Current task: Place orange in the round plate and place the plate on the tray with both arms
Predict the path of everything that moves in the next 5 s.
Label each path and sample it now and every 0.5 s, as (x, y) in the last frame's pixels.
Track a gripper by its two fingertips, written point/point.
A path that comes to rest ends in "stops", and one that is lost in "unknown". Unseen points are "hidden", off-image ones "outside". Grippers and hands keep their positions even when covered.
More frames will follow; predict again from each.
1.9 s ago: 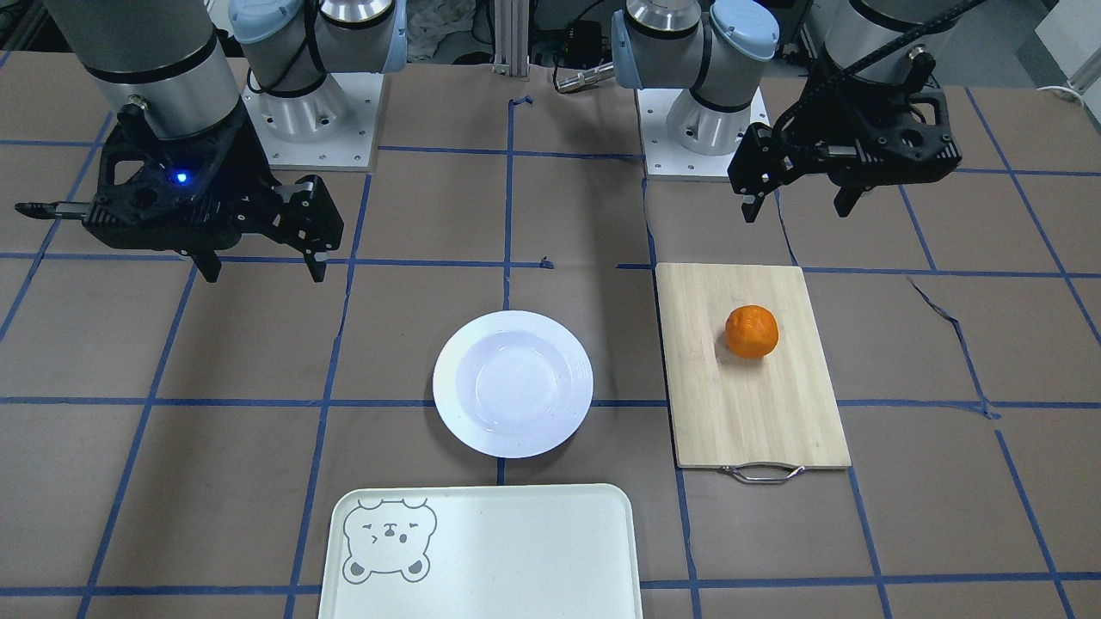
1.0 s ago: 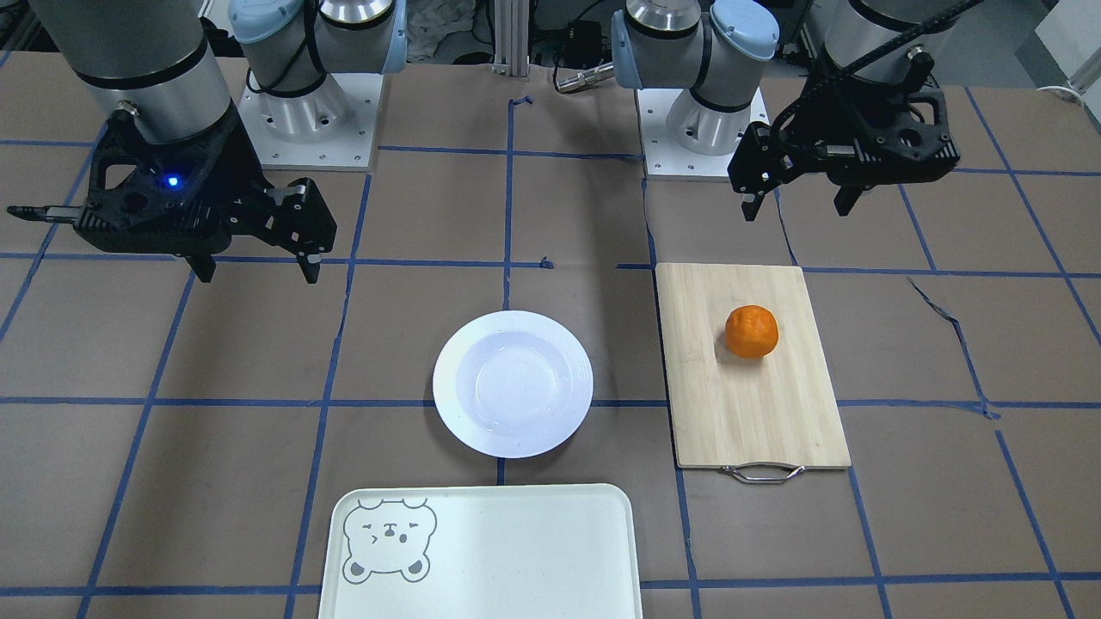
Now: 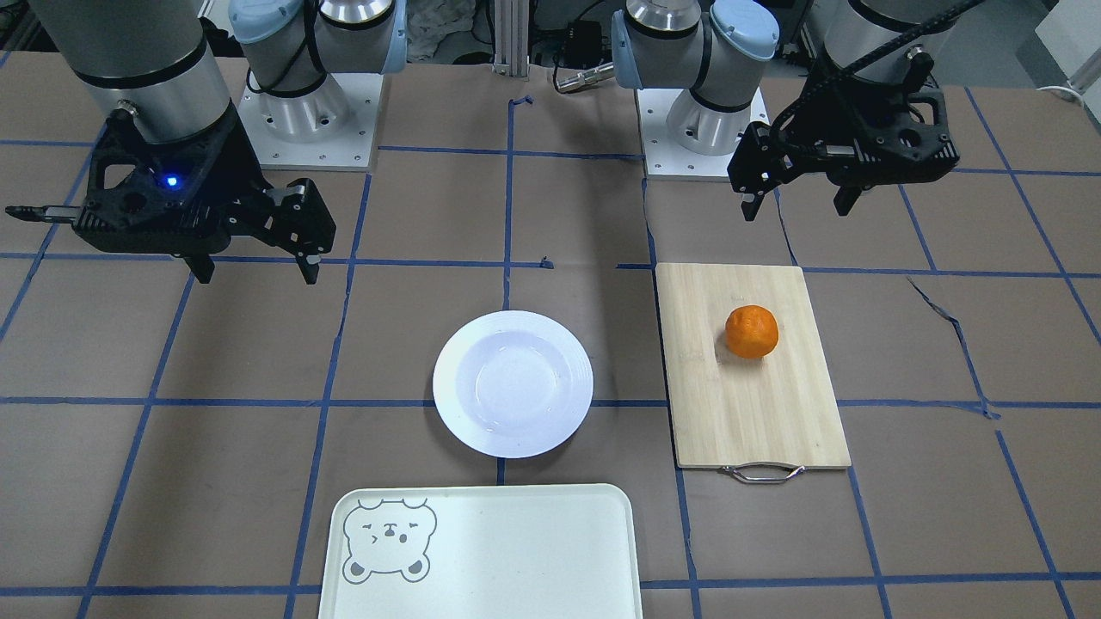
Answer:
orange: (750, 332) (750, 332) (750, 332) (750, 332) (750, 332) (756, 338) (764, 346) (771, 355) (725, 380) (645, 394) (555, 400)
robot's left gripper: (835, 209)/(752, 214) (837, 209)/(754, 216) (830, 225)/(751, 232) (815, 278)/(752, 287) (787, 310)/(731, 316) (780, 327)/(726, 333) (767, 336)/(722, 339) (781, 355)/(738, 359) (767, 386)/(723, 392) (649, 398)/(604, 402) (546, 405)/(501, 409)

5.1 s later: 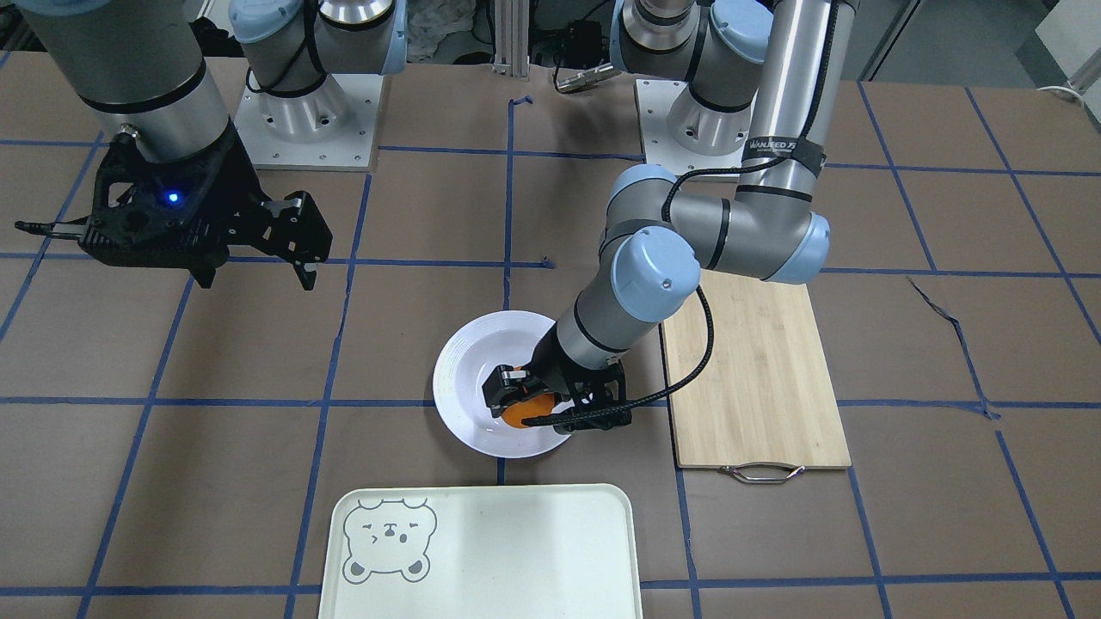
orange: (530, 402) (531, 396) (532, 389) (533, 384) (534, 390) (537, 394) (541, 395) (545, 397) (551, 411) (557, 435) (554, 479)
white round plate: (513, 383) (513, 383) (513, 383) (513, 383) (513, 383) (515, 384) (520, 385) (524, 386) (528, 399) (531, 421) (526, 461)
robot's left gripper: (536, 403)/(491, 408) (538, 395)/(483, 402) (592, 401)/(533, 410) (716, 360)/(645, 368) (821, 288)/(742, 297) (837, 241)/(754, 250) (829, 227)/(748, 236) stops
robot's right gripper: (307, 284)/(215, 282) (308, 285)/(215, 282) (344, 308)/(260, 311) (414, 347)/(349, 352) (468, 382)/(413, 383) (496, 385)/(444, 386) (497, 378)/(449, 377) (489, 380)/(466, 379) (482, 385)/(476, 385) (492, 400)/(488, 400) (480, 447)/(477, 447)

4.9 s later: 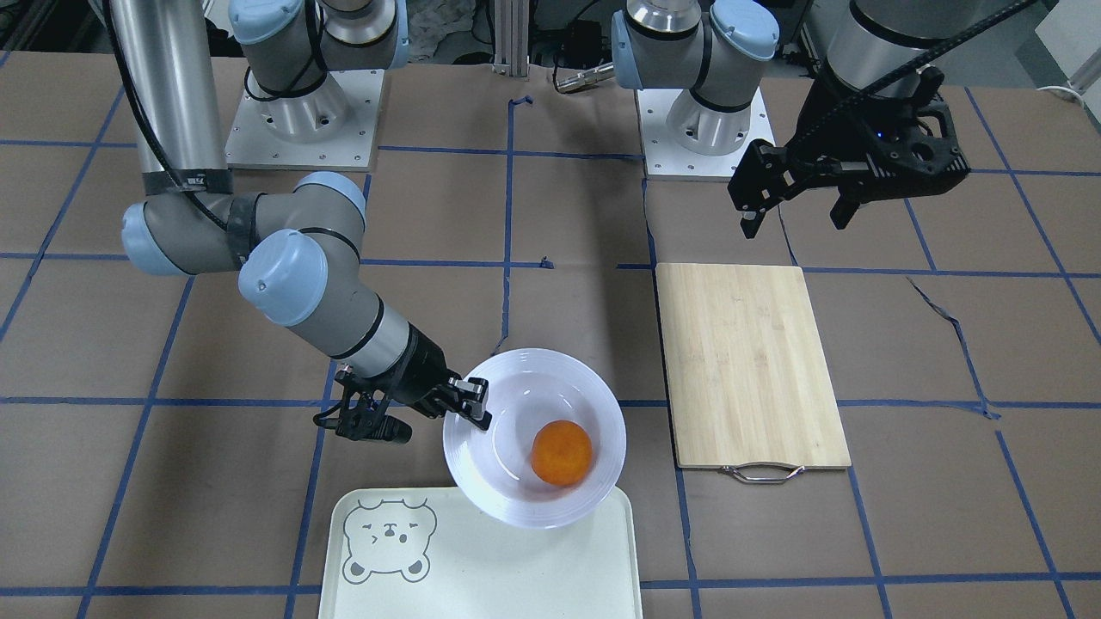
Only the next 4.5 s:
orange: (561, 452) (537, 545) (517, 590) (501, 600) stops
white round plate: (533, 437) (509, 520) (491, 562) (478, 574) stops
robot's right gripper: (487, 424)/(483, 424) (461, 519)/(457, 519) (433, 560)/(428, 558) (416, 583)/(386, 573) (355, 562)/(283, 545) (308, 346)/(215, 343) (307, 241)/(211, 247) (305, 246)/(211, 250) (307, 277)/(216, 277) (310, 281)/(220, 280)

